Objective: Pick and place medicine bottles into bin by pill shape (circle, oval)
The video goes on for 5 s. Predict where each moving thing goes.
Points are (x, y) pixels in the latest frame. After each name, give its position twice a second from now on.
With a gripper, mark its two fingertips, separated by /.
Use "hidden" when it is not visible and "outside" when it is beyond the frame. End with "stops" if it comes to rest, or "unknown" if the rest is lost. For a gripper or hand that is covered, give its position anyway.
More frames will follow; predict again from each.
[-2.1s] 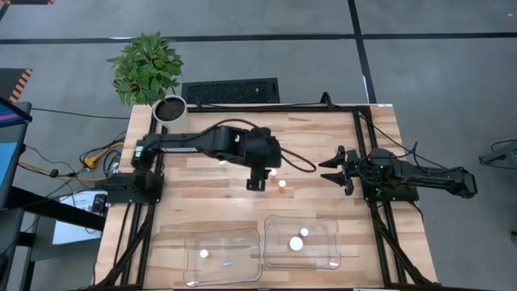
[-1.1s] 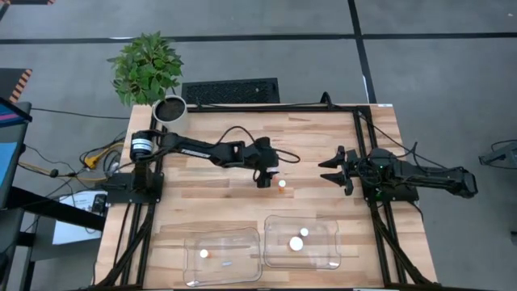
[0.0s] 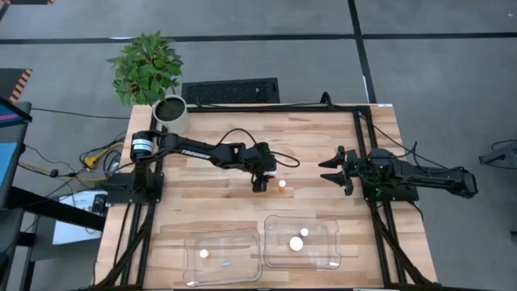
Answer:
red medicine bottle with white cap: (273, 175) (273, 175) (273, 174) (275, 184) (278, 194) (250, 249) (236, 246) hidden hidden hidden hidden
robot's left gripper: (274, 167)/(274, 177) (274, 169)/(274, 176) (275, 169)/(275, 175) (279, 169)/(279, 174) (282, 187)/(281, 194) (265, 232)/(264, 240) (232, 240)/(234, 248) (222, 240)/(225, 247) (216, 237)/(219, 243) stops

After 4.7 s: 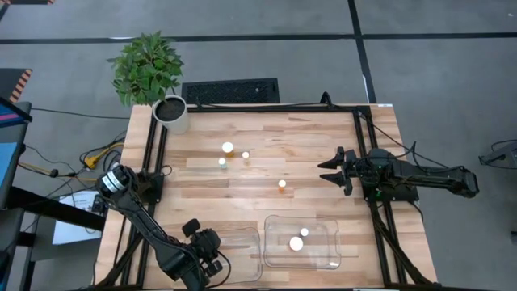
robot's left gripper: (215, 237)/(219, 244) (214, 236)/(220, 246) (218, 232)/(226, 246) (221, 188)/(229, 202) (208, 148)/(218, 158) (217, 149)/(225, 159) (221, 151)/(229, 161) (221, 152)/(228, 163) (221, 155)/(227, 164) (223, 158)/(227, 163) (224, 158)/(227, 163)

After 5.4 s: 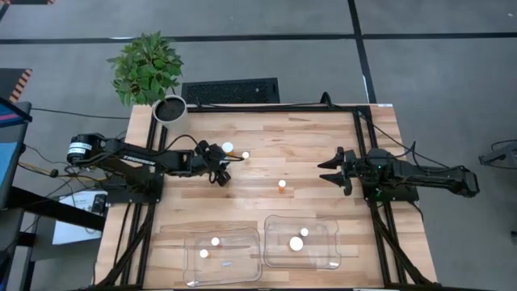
green medicine bottle with white cap: (224, 162) (235, 171) (233, 229) (228, 259) (219, 258) (220, 252) (225, 248) (231, 243) (238, 244) stops
robot's left gripper: (227, 158)/(230, 163) (242, 167)/(245, 172) (238, 223)/(238, 231) (233, 255)/(234, 262) (223, 253)/(224, 260) (224, 248)/(225, 255) (230, 243)/(231, 250) (237, 237)/(239, 243) (241, 240)/(242, 247) stops

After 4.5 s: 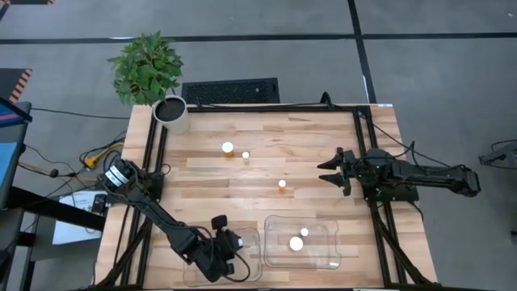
robot's left gripper: (241, 238)/(243, 245) (241, 237)/(243, 247) (241, 235)/(244, 249) (248, 215)/(251, 230) (255, 158)/(258, 172) (246, 147)/(250, 160) (247, 145)/(251, 159) (244, 148)/(248, 161) (243, 150)/(247, 163) (245, 152)/(248, 162) (246, 154)/(248, 160)

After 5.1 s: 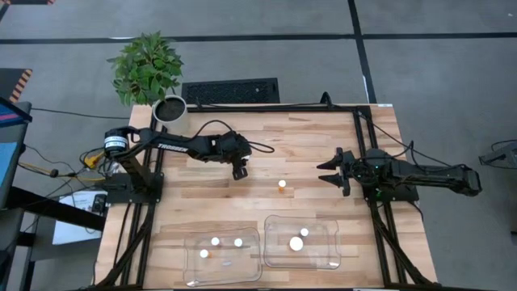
clear medicine bottle with white cap: (246, 157) (247, 157) (239, 195) (231, 233) hidden hidden hidden hidden hidden hidden (229, 255)
robot's left gripper: (246, 154)/(248, 160) (247, 154)/(249, 159) (256, 175)/(258, 181) (237, 228)/(238, 236) (224, 250)/(225, 258) (227, 253)/(229, 260) (229, 251)/(230, 258) (229, 251)/(231, 258) (226, 248)/(231, 261) (229, 233)/(235, 248) (262, 186)/(265, 201)

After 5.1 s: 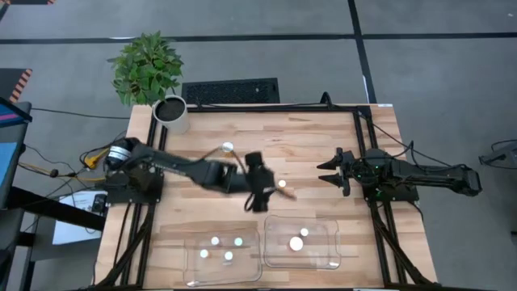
robot's left gripper: (273, 174)/(275, 190) (288, 169)/(289, 184) (286, 176)/(286, 190) (284, 179)/(284, 189) (284, 182)/(284, 188) (290, 180)/(289, 186) (295, 198)/(295, 205) (284, 222)/(284, 229) (283, 224)/(283, 231) (281, 223)/(281, 230) (290, 230)/(289, 236)

